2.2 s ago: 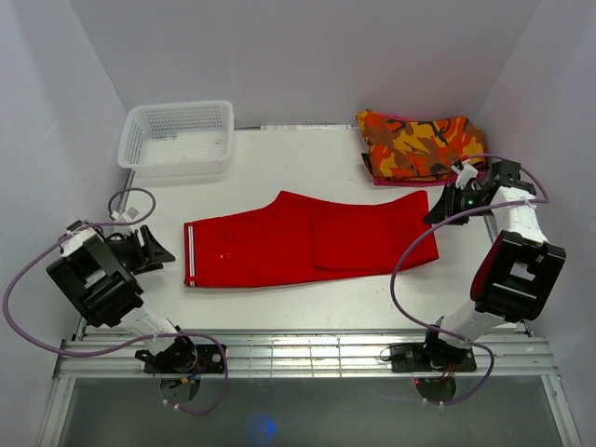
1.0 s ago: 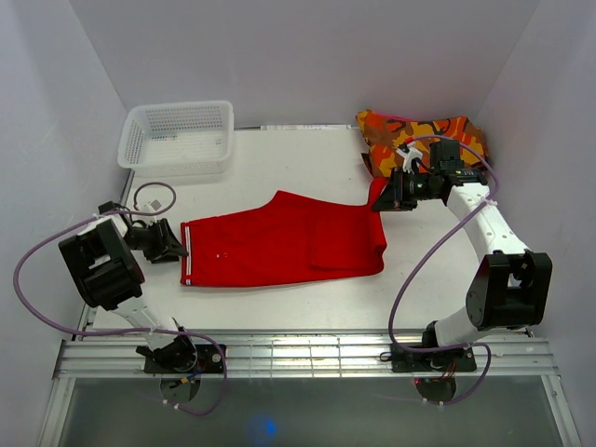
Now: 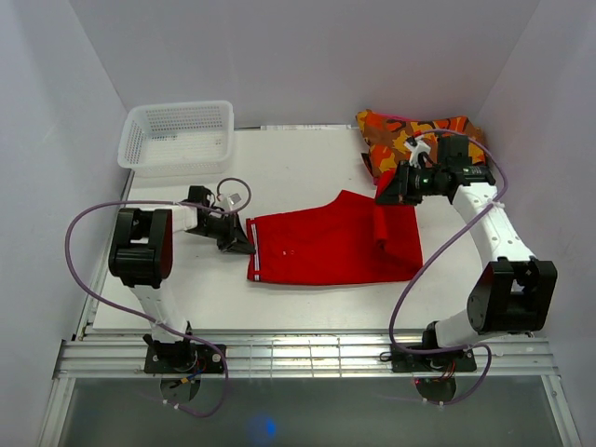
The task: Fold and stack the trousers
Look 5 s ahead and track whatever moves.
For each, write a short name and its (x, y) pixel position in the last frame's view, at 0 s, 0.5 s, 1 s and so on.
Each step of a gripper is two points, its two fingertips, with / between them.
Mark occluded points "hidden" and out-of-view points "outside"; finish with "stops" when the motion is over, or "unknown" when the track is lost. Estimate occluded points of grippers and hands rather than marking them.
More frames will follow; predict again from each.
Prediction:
robot's left gripper: (254, 251)/(254, 251) (269, 255)/(269, 255) (273, 256)/(273, 256) (275, 256)/(275, 256) (276, 256)/(276, 256) (280, 254)/(280, 254) (280, 254)/(280, 254) (280, 253)/(280, 253) (260, 244)/(269, 236) (263, 208)/(268, 207) (294, 277)/(296, 274)
robot's right gripper: (375, 201)/(375, 201) (321, 228)/(321, 228) (307, 238)/(307, 238) (290, 239)/(290, 239) (283, 239)/(283, 239) (281, 242)/(281, 242) (279, 243)/(279, 243) (270, 240)/(279, 243) (264, 213)/(283, 216) (345, 215)/(363, 211) (353, 270)/(366, 273)

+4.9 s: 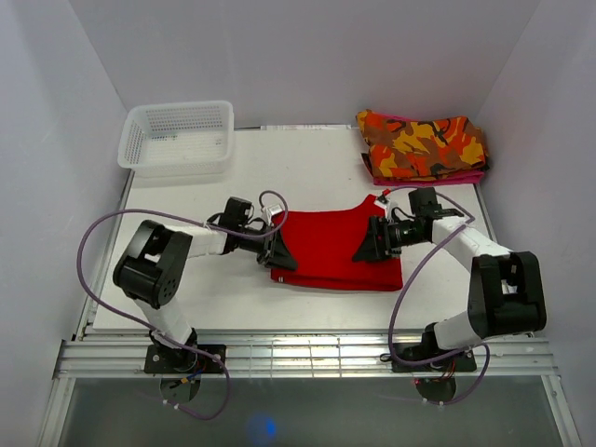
robot's left gripper: (296, 267)/(298, 265) (288, 265)/(290, 262) (296, 221)/(298, 219) (289, 214)/(295, 207) (234, 197)/(245, 184) (212, 214)/(224, 199) (209, 221)/(223, 205) (241, 247)/(256, 230) (264, 258)/(281, 241) (276, 265)/(285, 250) (278, 261)/(285, 250)
robot's right gripper: (352, 259)/(365, 260) (354, 269)/(364, 278) (356, 215)/(366, 218) (359, 207)/(370, 210) (285, 250)/(294, 221) (274, 282)/(279, 255) (280, 257)/(281, 256) (283, 259)/(284, 256) (284, 260)/(285, 257) (283, 261)/(285, 256) (303, 245)/(320, 226)

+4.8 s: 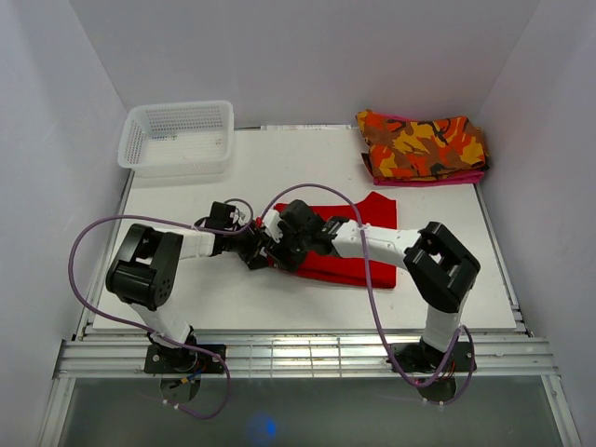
red trousers: (336, 242) (339, 242) (339, 242) (339, 242) (339, 242) (344, 238) (342, 235) (337, 220) (346, 176) (402, 122) (423, 119)
robot's left gripper: (275, 263)/(284, 249) (280, 260)/(285, 252) (281, 258)/(284, 254) (281, 258)/(284, 254) (281, 257)/(284, 254) (289, 249)/(292, 247) (289, 244)/(293, 244) (291, 228)/(295, 229) (301, 180)/(306, 181) (363, 130)/(367, 131) (377, 139)/(381, 140)
robot's right gripper: (280, 265)/(288, 250) (345, 240)/(369, 231) (375, 267)/(399, 275) (378, 274)/(399, 288) (388, 278)/(394, 282) (393, 267)/(394, 267) (384, 248)/(385, 248) (374, 233)/(375, 233) (385, 173)/(386, 172) (470, 121)/(471, 121) (484, 121)/(485, 121)

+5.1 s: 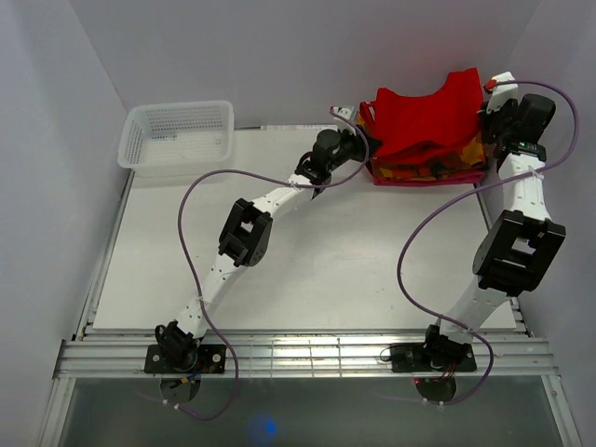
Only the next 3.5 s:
red trousers: (425, 121) (422, 130) (420, 135) (418, 137) (422, 139) (427, 143) stops
robot's left gripper: (377, 140)/(380, 141) (378, 144)/(381, 145) (377, 152)/(380, 153) (374, 152)/(379, 153) (361, 143)/(369, 146) (324, 152)/(343, 156) (278, 134)/(300, 137) (222, 213)/(248, 217)
robot's right gripper: (483, 121)/(484, 121) (480, 145)/(481, 145) (481, 145)/(482, 144) (481, 152)/(482, 152) (485, 160)/(486, 159) (489, 156)/(521, 151) (456, 169)/(488, 162) (419, 238)/(445, 225)

